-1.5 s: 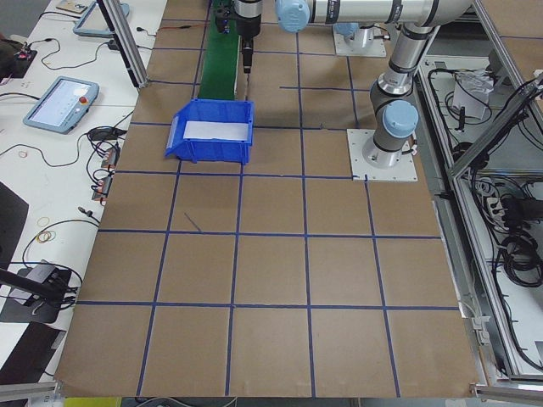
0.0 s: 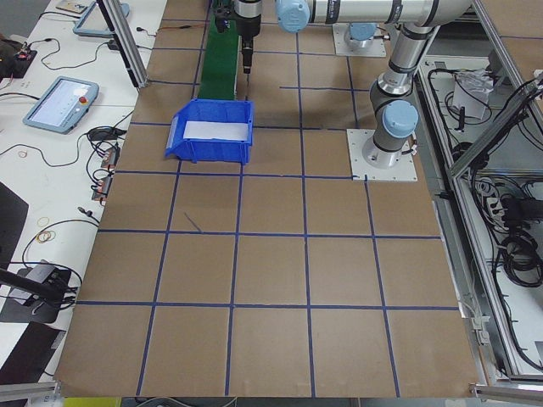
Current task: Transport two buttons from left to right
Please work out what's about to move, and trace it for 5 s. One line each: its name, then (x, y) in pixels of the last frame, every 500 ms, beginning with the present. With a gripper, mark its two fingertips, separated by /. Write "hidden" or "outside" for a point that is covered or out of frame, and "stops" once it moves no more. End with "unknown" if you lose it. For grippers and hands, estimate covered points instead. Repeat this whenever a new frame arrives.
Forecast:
robot's right gripper: (236, 6)/(218, 5) (235, 9)/(217, 9) (234, 12)/(217, 11) (234, 14)/(217, 13) (230, 11)/(220, 11) (227, 8)/(220, 8) outside outside outside outside outside

